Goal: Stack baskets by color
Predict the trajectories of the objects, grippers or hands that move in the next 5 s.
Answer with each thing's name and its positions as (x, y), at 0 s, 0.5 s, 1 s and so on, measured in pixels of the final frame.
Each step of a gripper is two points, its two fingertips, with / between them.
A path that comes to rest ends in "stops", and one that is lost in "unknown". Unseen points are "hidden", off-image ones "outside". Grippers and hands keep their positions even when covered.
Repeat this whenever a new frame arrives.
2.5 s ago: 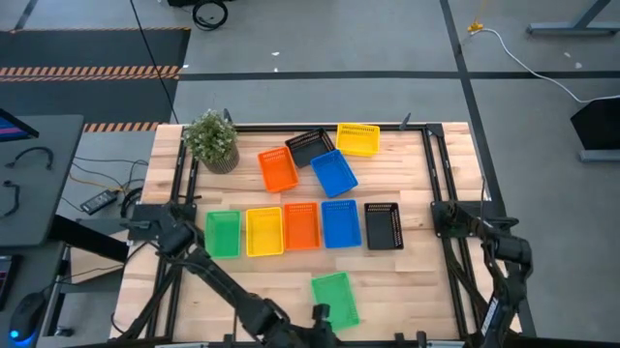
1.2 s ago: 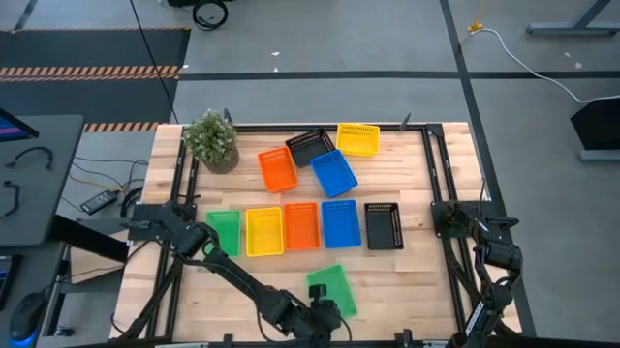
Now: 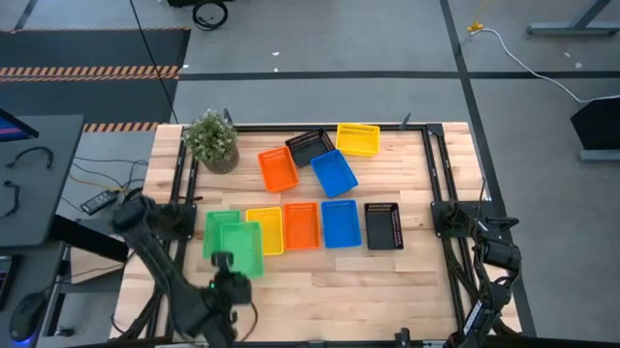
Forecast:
green basket: (241, 249) (217, 225) (222, 230) stops
orange basket: (278, 169) (278, 169) (278, 169) (278, 169) (278, 169) (278, 169) (278, 169) (277, 169) (274, 172) (290, 189) (297, 201)
robot's left gripper: (238, 276)/(238, 277) (217, 249)/(217, 250) (218, 251)/(218, 254) (223, 250)/(224, 258) (263, 234)/(266, 239) (279, 180)/(286, 189) (283, 180)/(289, 189) (283, 182)/(287, 191) (283, 188)/(283, 188) (287, 201)/(287, 202) (303, 252)/(304, 253)

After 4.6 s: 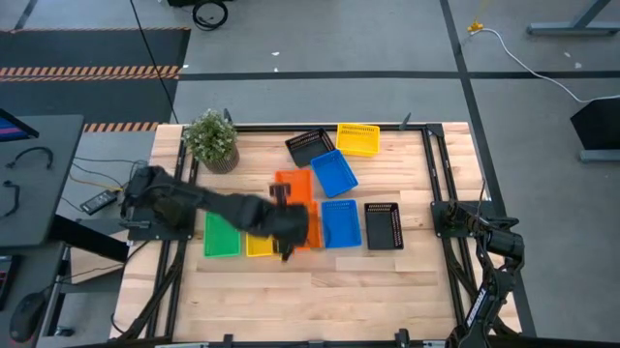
orange basket: (294, 192) (297, 204) (300, 215) (302, 222) stops
robot's left gripper: (295, 213)/(295, 214) (303, 248)/(303, 249) (305, 239)/(305, 240) (304, 243)/(304, 244) (303, 244)/(304, 248) (313, 238)/(317, 254) (305, 266)/(308, 279) (296, 272)/(300, 281) (295, 256)/(298, 264) stops
robot's right gripper: outside outside outside outside outside outside outside/(365, 337) (345, 252)/(347, 246) (343, 194)/(342, 188) stops

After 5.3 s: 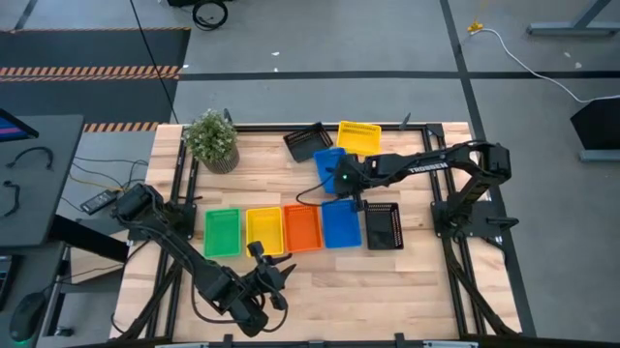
blue basket: (334, 170) (337, 198) (337, 210) (339, 218) (342, 222) (341, 225) stops
robot's left gripper: (292, 255)/(296, 263) (292, 254)/(296, 262) (292, 253)/(296, 261) (293, 254)/(297, 262) (293, 254)/(297, 262) (294, 255)/(298, 263) (294, 256)/(298, 264) (294, 256)/(298, 265) (296, 247)/(300, 255) (299, 242)/(303, 250) (299, 243)/(303, 250)
robot's right gripper: (342, 187)/(342, 186) (346, 218)/(346, 217) (349, 236)/(349, 235) (347, 241)/(347, 240) (350, 244)/(350, 243) (350, 247)/(350, 241) (336, 254)/(336, 249) (340, 233)/(340, 232) (346, 165)/(347, 160) (350, 152)/(352, 146) (349, 156)/(349, 155)

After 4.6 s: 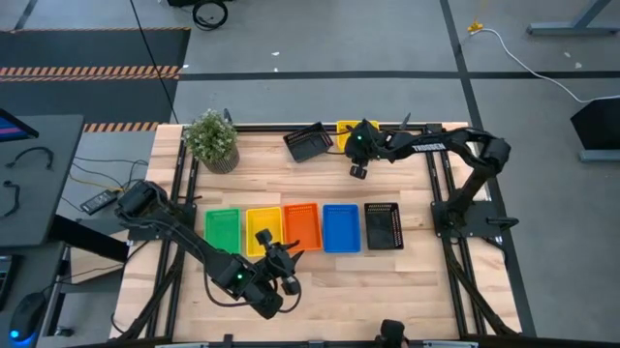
yellow basket: (357, 136) (357, 136) (353, 157) (349, 178) (343, 200) (335, 223) (329, 226) (323, 229) (296, 227) (263, 223) (263, 228)
robot's left gripper: (299, 242)/(303, 250) (299, 243)/(303, 250) (300, 245)/(304, 253) (300, 248)/(304, 256) (316, 264)/(315, 272) (330, 242)/(327, 261) (326, 244)/(325, 254) (321, 255)/(321, 256) (293, 237)/(293, 237) (261, 245)/(261, 246) (266, 253)/(266, 253)
robot's right gripper: (351, 154)/(353, 148) (350, 153)/(350, 152) (354, 155)/(355, 148) (354, 169)/(354, 169) (352, 227)/(351, 227) (346, 240)/(346, 239) (347, 242)/(346, 242) (339, 244)/(335, 237) (338, 246)/(334, 237) (342, 252)/(340, 242) (343, 252)/(340, 242)

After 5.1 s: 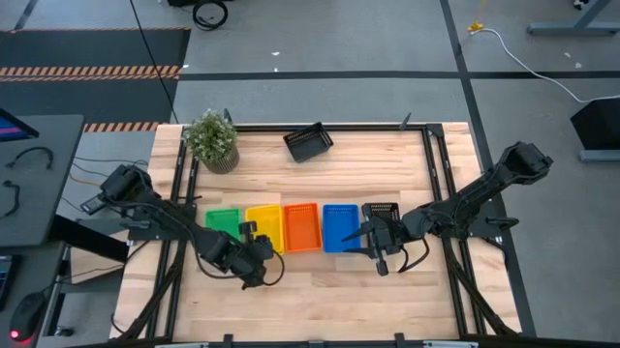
black basket: (308, 142) (308, 142) (308, 142) (308, 142) (308, 142) (308, 142) (308, 142) (308, 142) (308, 142) (315, 149) (322, 165)
robot's left gripper: (266, 253)/(266, 253) (271, 254)/(272, 259) (275, 247)/(277, 256) (263, 235)/(264, 235) (261, 227)/(261, 228) (270, 217)/(270, 218) (281, 237)/(281, 238) (277, 250)/(277, 251) (275, 252)/(276, 254) stops
robot's right gripper: (343, 252)/(340, 242) (343, 252)/(340, 242) (343, 252)/(340, 242) (343, 252)/(340, 243) (343, 253)/(340, 243) (340, 248)/(338, 239) (320, 229)/(320, 220) (294, 170)/(299, 161) (286, 157)/(293, 147) (299, 170)/(302, 163) (307, 182)/(308, 180)

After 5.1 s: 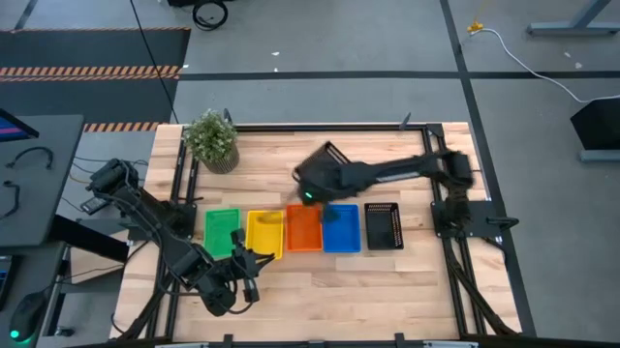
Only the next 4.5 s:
black basket: (324, 168) (362, 197) (392, 221) (387, 223) (381, 224) (381, 224) (381, 224) (382, 226) (383, 229) (382, 231)
robot's left gripper: (275, 256)/(275, 257) (275, 252)/(275, 253) (278, 244)/(279, 245) stops
robot's right gripper: (315, 190)/(315, 189) (387, 232)/(386, 230) (402, 247)/(400, 246) (403, 250)/(400, 247) (405, 249)/(400, 242) (381, 220)/(381, 219) (376, 232)/(376, 232) (373, 245)/(373, 245) (372, 243)/(372, 243) (367, 251)/(367, 251)

